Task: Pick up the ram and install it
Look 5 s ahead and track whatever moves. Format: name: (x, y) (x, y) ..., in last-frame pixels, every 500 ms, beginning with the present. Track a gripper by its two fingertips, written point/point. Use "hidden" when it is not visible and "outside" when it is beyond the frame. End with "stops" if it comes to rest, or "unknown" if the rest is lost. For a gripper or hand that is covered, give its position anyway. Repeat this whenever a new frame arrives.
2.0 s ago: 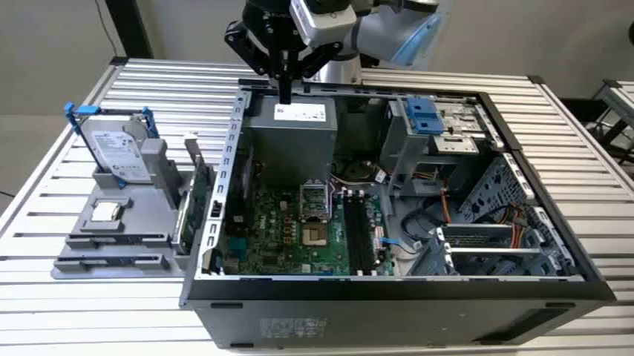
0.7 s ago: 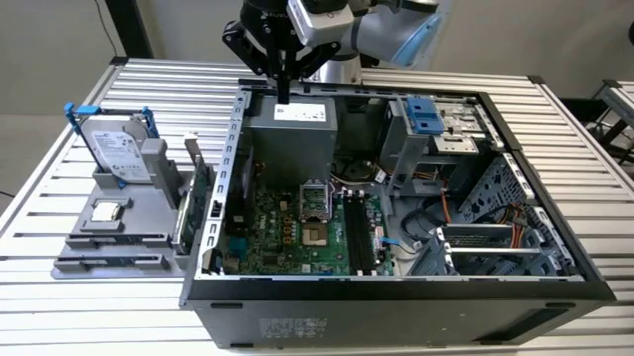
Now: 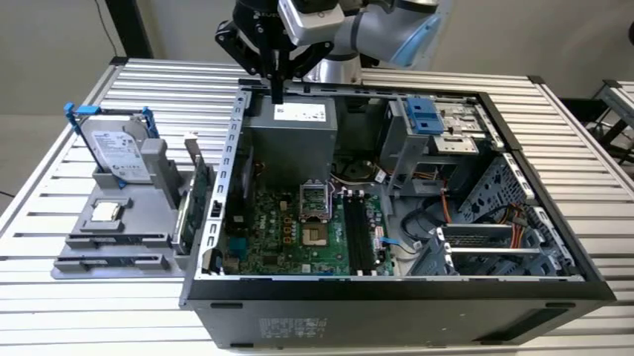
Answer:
gripper: (278, 101)/(278, 101) (271, 101)/(271, 101) (265, 100)/(265, 100) (258, 100)/(258, 100) (252, 100)/(252, 100) (246, 100)/(246, 100) (240, 100)/(240, 100) (235, 100)/(235, 100) (231, 100)/(231, 100) (228, 100)/(228, 100) (224, 100)/(224, 100)

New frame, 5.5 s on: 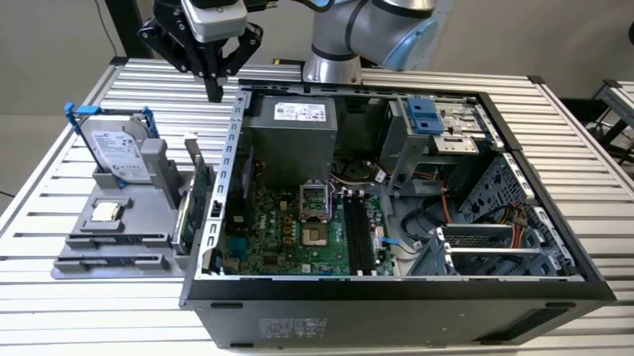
gripper: (218, 100)/(218, 100) (211, 100)/(211, 100) (204, 99)/(204, 99) (196, 99)/(196, 99) (190, 99)/(190, 99) (185, 99)/(185, 99) (180, 99)/(180, 99) (176, 99)/(176, 99) (172, 99)/(172, 99) (168, 99)/(168, 99) (163, 99)/(163, 99)

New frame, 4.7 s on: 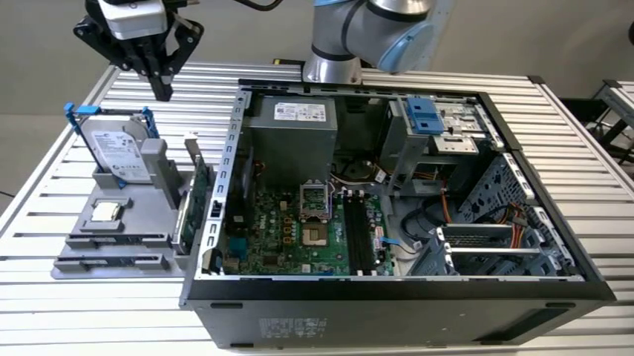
gripper: (166, 99)/(166, 99) (161, 99)/(161, 99) (154, 98)/(154, 98) (146, 98)/(146, 98) (140, 98)/(140, 98) (132, 98)/(132, 98) (125, 98)/(125, 98) (119, 98)/(119, 98) (111, 98)/(111, 98) (102, 97)/(102, 97) (94, 97)/(94, 97)

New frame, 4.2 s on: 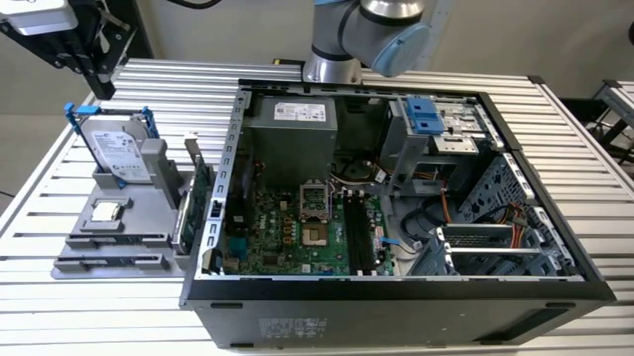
gripper: (108, 98)/(108, 98) (99, 97)/(99, 97) (91, 97)/(91, 97) (86, 97)/(86, 97) (82, 97)/(82, 97) (77, 96)/(77, 96) (77, 96)/(77, 96) (76, 96)/(76, 96) (75, 98)/(75, 98) stops

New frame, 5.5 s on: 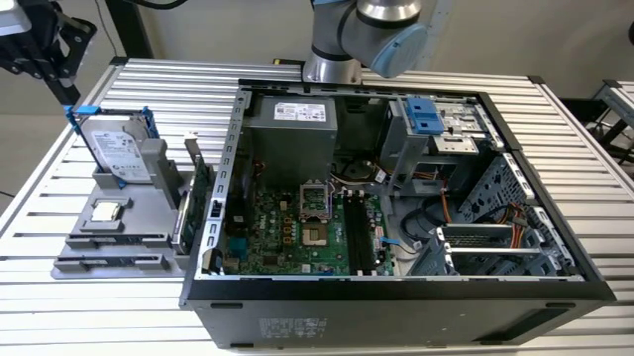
gripper: (71, 103)/(71, 103) (70, 105)/(70, 105) (68, 106)/(68, 106) (67, 108)/(67, 108) (66, 109)/(66, 109) (65, 110)/(65, 110) stops

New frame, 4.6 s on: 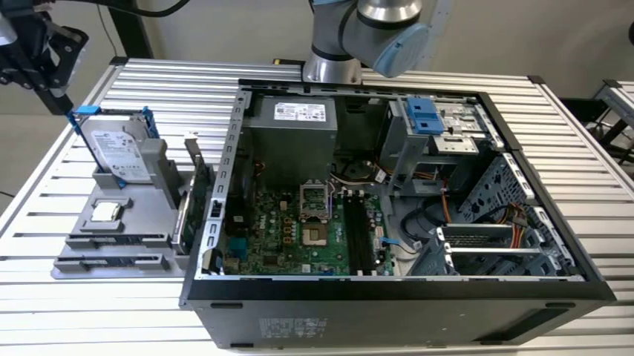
gripper: (63, 113)/(63, 113) (62, 114)/(62, 114) (61, 116)/(61, 116) (58, 121)/(58, 121) (54, 126)/(54, 126) (50, 132)/(50, 132) (45, 139)/(45, 139) (40, 146)/(40, 146) (35, 154)/(35, 154) (29, 162)/(29, 162) (23, 170)/(23, 170)

